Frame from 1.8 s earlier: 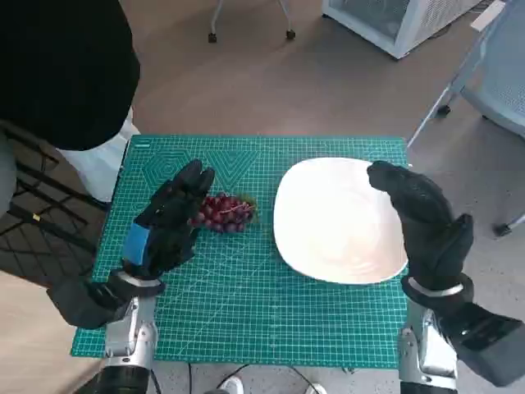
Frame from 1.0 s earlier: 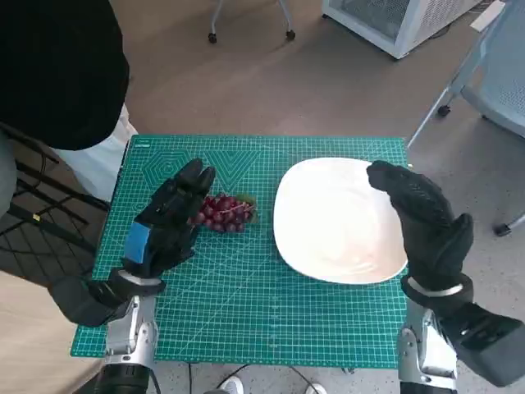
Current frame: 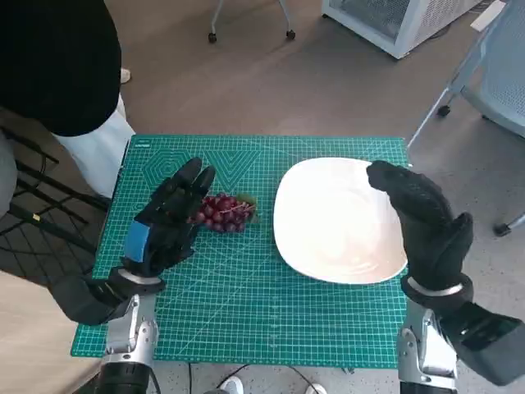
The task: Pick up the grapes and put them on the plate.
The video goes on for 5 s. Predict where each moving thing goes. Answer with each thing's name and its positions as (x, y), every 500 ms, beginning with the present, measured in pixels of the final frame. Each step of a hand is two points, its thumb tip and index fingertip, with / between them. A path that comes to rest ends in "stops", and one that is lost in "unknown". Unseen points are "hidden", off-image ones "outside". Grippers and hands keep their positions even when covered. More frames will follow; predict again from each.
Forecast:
left black-gloved robot hand: (197, 227)/(211, 169) (196, 227)/(209, 167) (203, 228)/(204, 160) (215, 232)/(210, 149) (224, 232)/(230, 147) (228, 229)/(238, 150) (225, 231)/(232, 159) (222, 238)/(224, 174) (222, 241)/(222, 182) (225, 240)/(224, 184) (226, 238)/(227, 184)

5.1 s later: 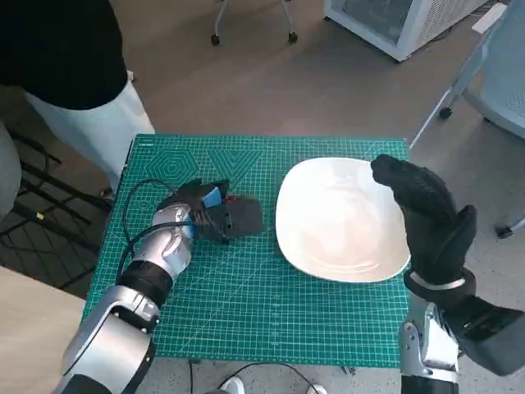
bunch of red grapes: (218, 211) (223, 203) (222, 204) (221, 205) (221, 206) (218, 207) (217, 199) (213, 194) (216, 189) (244, 185) (298, 181)
left black-gloved robot hand: (226, 238)/(227, 184) (228, 224)/(236, 179) (229, 226)/(236, 182) (229, 227)/(235, 183) (228, 227)/(234, 184) (225, 227)/(231, 185) (222, 213)/(231, 174) (217, 207)/(228, 166) (217, 204)/(230, 159) (243, 199)/(259, 155) (292, 194)/(313, 151)
right black-gloved robot hand: (470, 209)/(376, 164) (470, 208)/(375, 163) (469, 207)/(374, 163) (469, 207)/(374, 163) (470, 207)/(374, 163) (468, 207)/(373, 163) (468, 204)/(372, 160) (467, 202)/(371, 158) (466, 201)/(370, 157) (469, 202)/(372, 157) (482, 206)/(382, 159)

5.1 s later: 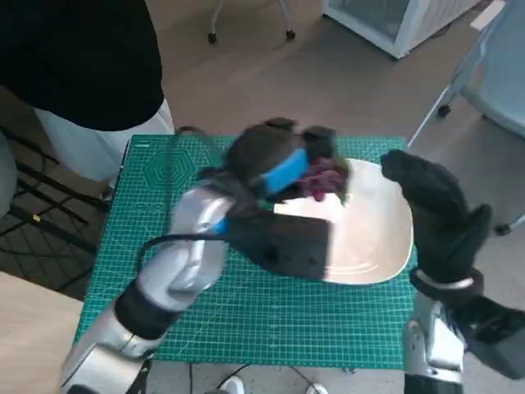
bunch of red grapes: (313, 180) (351, 187) (356, 190) (355, 193) (350, 195) (349, 202) (352, 213) stops
left black-gloved robot hand: (305, 193)/(327, 150) (338, 198)/(370, 158) (343, 200)/(375, 161) (341, 203)/(376, 164) (339, 205)/(381, 159) (337, 204)/(375, 141) (335, 200)/(361, 120) (278, 188)/(298, 109) (218, 178)/(232, 104) (201, 184)/(211, 112) (196, 187)/(207, 118)
right black-gloved robot hand: (486, 208)/(385, 159) (509, 216)/(404, 163) (509, 221)/(409, 165) (511, 221)/(410, 164) (508, 221)/(409, 164) (502, 220)/(405, 164) (497, 218)/(400, 164) (495, 216)/(397, 163) (493, 214)/(396, 162) (491, 212)/(393, 161) (487, 208)/(389, 158)

